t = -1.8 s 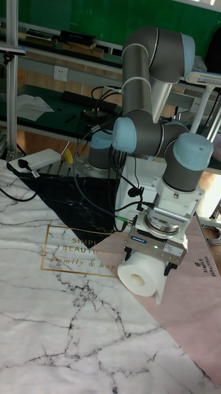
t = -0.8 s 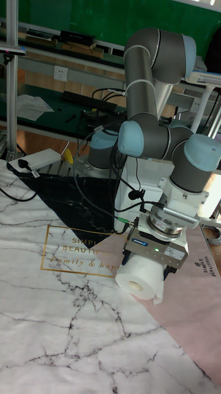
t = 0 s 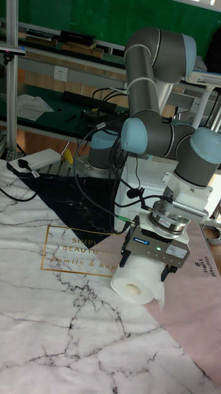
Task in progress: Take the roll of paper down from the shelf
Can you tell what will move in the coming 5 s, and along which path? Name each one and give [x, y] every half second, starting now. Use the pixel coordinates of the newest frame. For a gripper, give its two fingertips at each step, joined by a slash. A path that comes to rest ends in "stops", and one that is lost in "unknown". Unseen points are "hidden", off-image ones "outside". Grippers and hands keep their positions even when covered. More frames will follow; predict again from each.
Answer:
white toilet paper roll: [137, 278] [137, 278] [139, 276] [142, 274] [144, 272] stops
robot gripper: [121, 267]/[162, 281] [123, 267]/[164, 281] [129, 264]/[170, 277] [135, 260]/[176, 272] [141, 256]/[183, 267] [148, 257]/[191, 270] [156, 258]/[199, 272] [168, 258]/[210, 271] [181, 258]/[220, 270] [179, 245]/[218, 259] [177, 235]/[216, 251]

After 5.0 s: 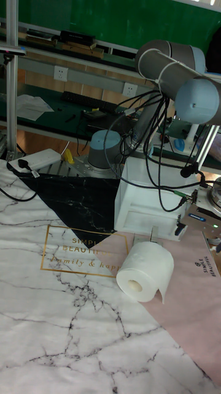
robot gripper: [177, 235]/[216, 251] [172, 247]/[210, 259] [168, 257]/[205, 266] [169, 263]/[202, 271] [170, 270]/[200, 276] [170, 273]/[198, 277] [164, 263]/[194, 268] [158, 252]/[191, 258] [157, 245]/[192, 251] [163, 243]/[200, 249] [170, 241]/[207, 247]

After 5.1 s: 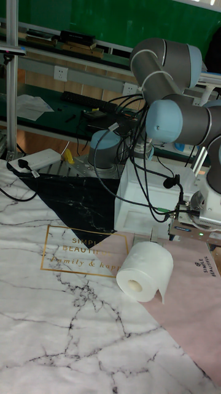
white toilet paper roll: [145, 272] [144, 273] [143, 275] [144, 277] [145, 279] [148, 280] [151, 281] [151, 281] [152, 281] [152, 282] [154, 289]
robot gripper: [171, 240]/[209, 247] [165, 247]/[204, 255] [159, 255]/[198, 263] [158, 260]/[191, 268] [161, 264]/[183, 269] [164, 265]/[177, 268] [167, 263]/[173, 265] [161, 259]/[179, 262] [156, 254]/[185, 259] [152, 253]/[190, 258] [156, 262]/[192, 266]

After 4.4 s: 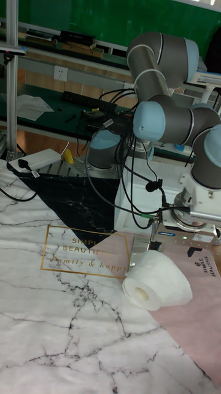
white toilet paper roll: [152, 280] [154, 287] [155, 295] [157, 302] [154, 309] [152, 316] [151, 319] stops
robot gripper: [152, 251]/[190, 257] [155, 260]/[191, 265] [158, 269]/[193, 273] [162, 278]/[194, 281] [163, 269]/[194, 273] [164, 261]/[194, 265] [162, 248]/[193, 254] [160, 236]/[192, 245] [163, 242]/[197, 251] [167, 249]/[202, 257] [169, 253]/[205, 261]

